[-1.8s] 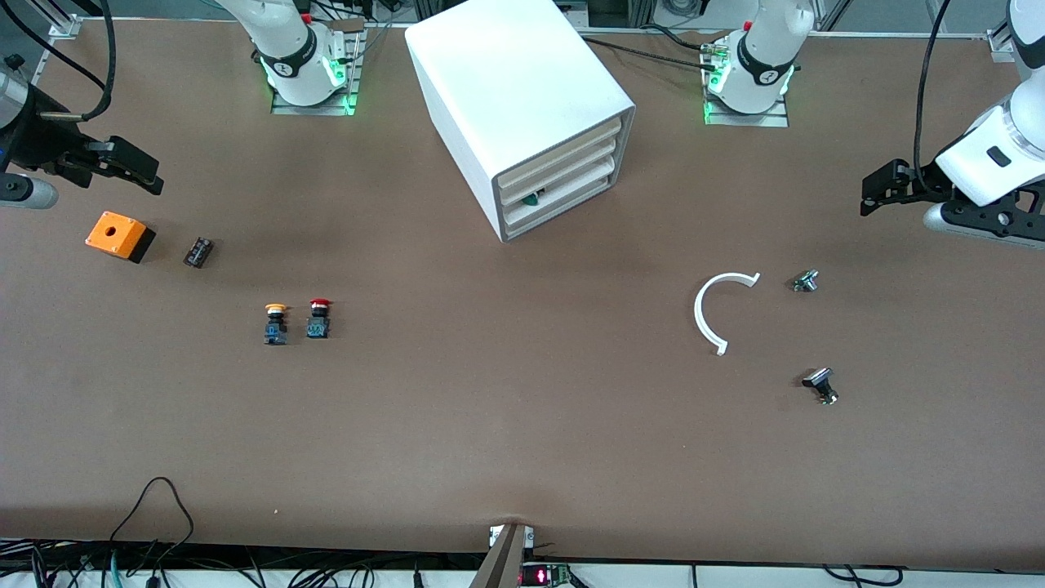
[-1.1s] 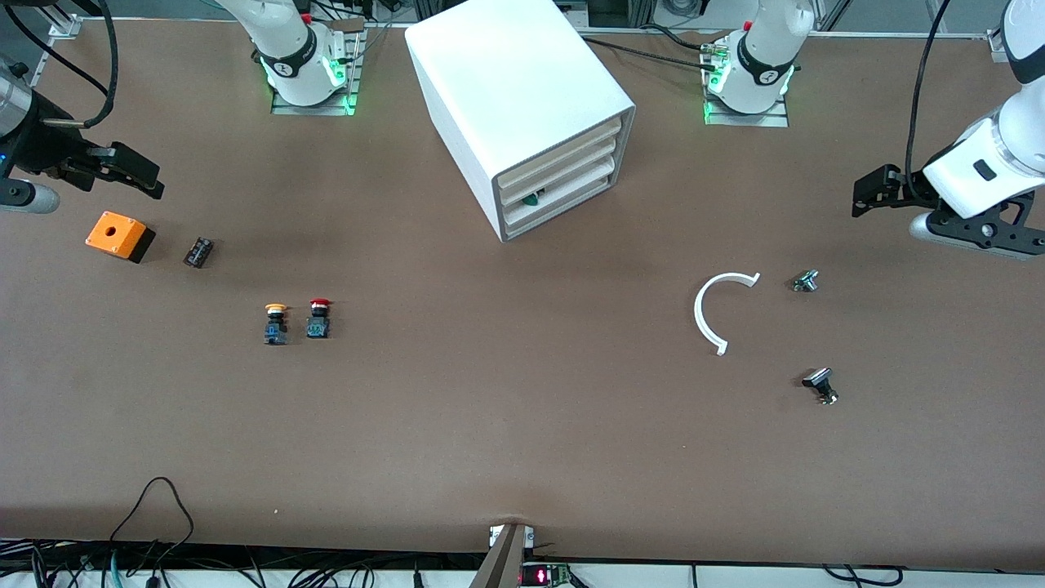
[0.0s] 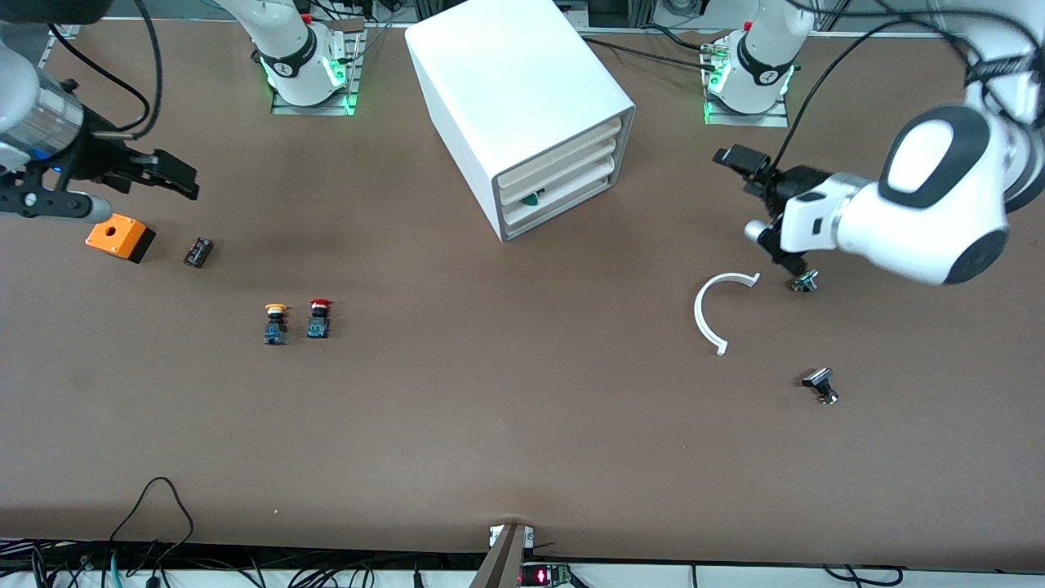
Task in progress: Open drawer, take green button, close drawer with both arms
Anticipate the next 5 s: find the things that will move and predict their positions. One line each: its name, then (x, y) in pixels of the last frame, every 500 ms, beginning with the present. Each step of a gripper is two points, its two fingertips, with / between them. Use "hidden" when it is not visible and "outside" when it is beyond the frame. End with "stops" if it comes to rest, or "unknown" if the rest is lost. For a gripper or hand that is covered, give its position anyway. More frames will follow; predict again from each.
white bottom drawer: (534, 158) (534, 158) (534, 158) (534, 158) (534, 158) (534, 158) (537, 163) (550, 180) (568, 211) (576, 223) (576, 224)
green push button: (534, 193) (534, 193) (534, 193) (534, 193) (534, 193) (534, 193) (537, 197) (550, 217) (569, 249) (576, 261) hidden
robot's left gripper: (718, 154)/(746, 182) (667, 188)/(675, 215) (602, 191)/(602, 213) (594, 188)/(592, 208) (583, 182)/(582, 197) (574, 179)/(574, 186) (574, 181)/(574, 185) (588, 211)/(588, 215) (609, 247)/(610, 250) (618, 261)/(619, 269) (637, 259)/(646, 282)
robot's right gripper: (130, 187)/(192, 193) (176, 208)/(235, 213) (201, 219)/(258, 224) (222, 225)/(278, 231) (236, 225)/(292, 232) (254, 224)/(310, 233) (275, 229)/(331, 239) (325, 258)/(379, 270) (426, 281)/(477, 295) (499, 276)/(548, 288) (548, 257)/(592, 272)

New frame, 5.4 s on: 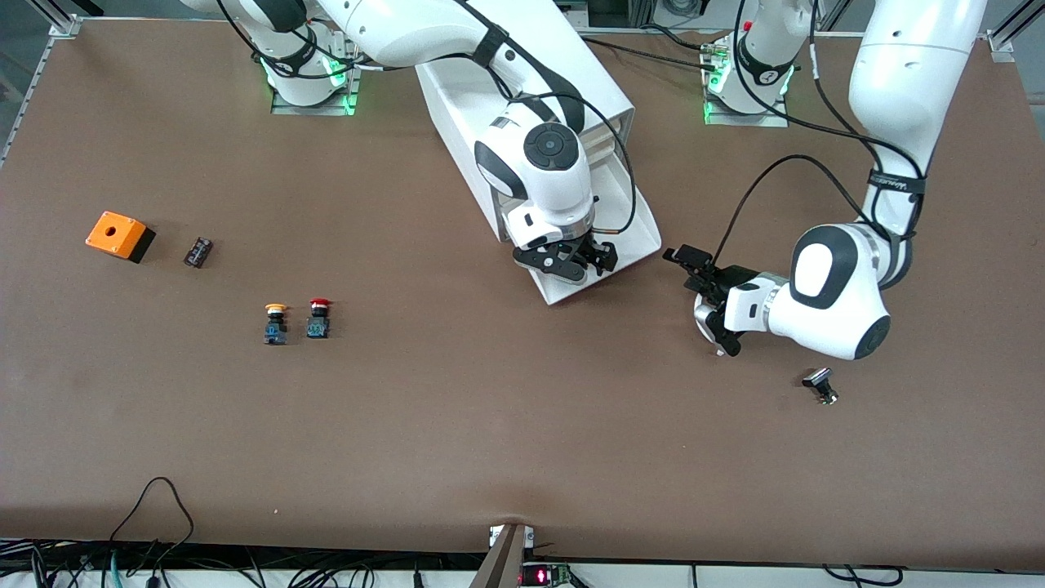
green push button: hidden hidden (578, 265) hidden hidden hidden hidden hidden hidden hidden (353, 317)
robot's left gripper: (665, 254)/(684, 280) (712, 236)/(750, 262) (773, 233)/(823, 262) (814, 246)/(874, 267) (840, 245)/(907, 256) (841, 209)/(906, 215) (825, 201)/(886, 195) (736, 283)/(780, 258) (686, 316)/(724, 290) (651, 303)/(690, 281) (625, 303)/(663, 285)
robot's right gripper: (557, 257)/(599, 271) (559, 255)/(599, 269) (572, 260)/(591, 266) (569, 262)/(588, 268) (506, 280)/(528, 287) (424, 289)/(447, 291) (349, 305)/(370, 302) (344, 304)/(363, 302) (341, 312)/(365, 309) (324, 312)/(369, 307) (245, 291)/(298, 286)

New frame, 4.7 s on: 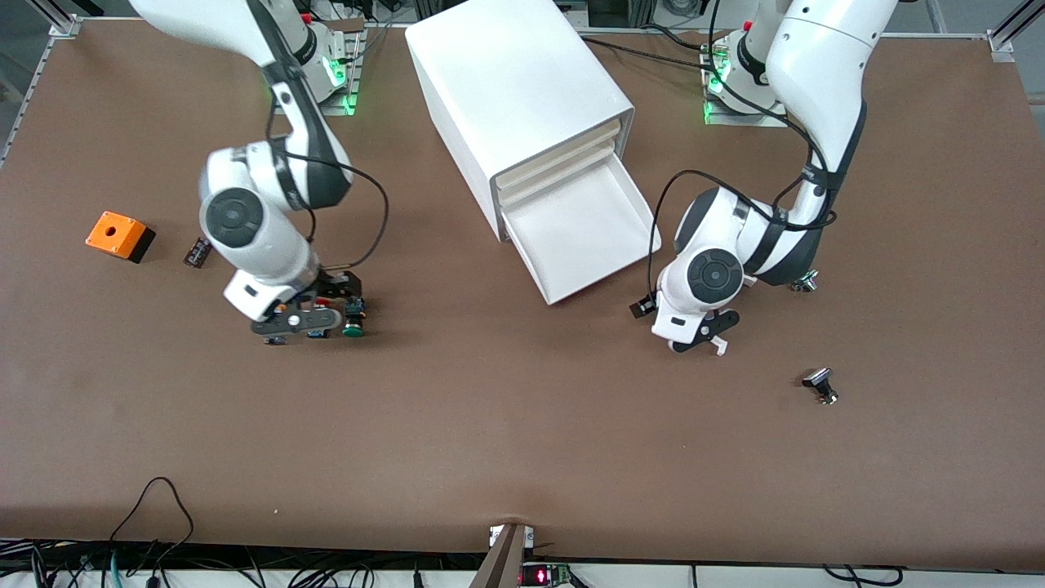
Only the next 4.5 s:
white bottom drawer: (576, 224) (576, 224) (569, 214) (553, 187) (540, 166) (534, 158) stops
robot's left gripper: (642, 305)/(680, 284) (613, 297)/(651, 279) (590, 277)/(627, 259) (566, 245)/(603, 228) (552, 224)/(588, 210) (546, 209)/(583, 196) (547, 208)/(585, 195) (624, 253)/(670, 242) (712, 268)/(769, 266) (829, 263)/(894, 272)
robot's right gripper: (299, 305)/(347, 299) (218, 272)/(273, 269) (153, 223)/(215, 221) (116, 210)/(184, 208) (99, 188)/(171, 187) (77, 186)/(150, 187) (86, 188)/(154, 192) (84, 174)/(152, 181) (82, 161)/(148, 171) (80, 161)/(147, 171)

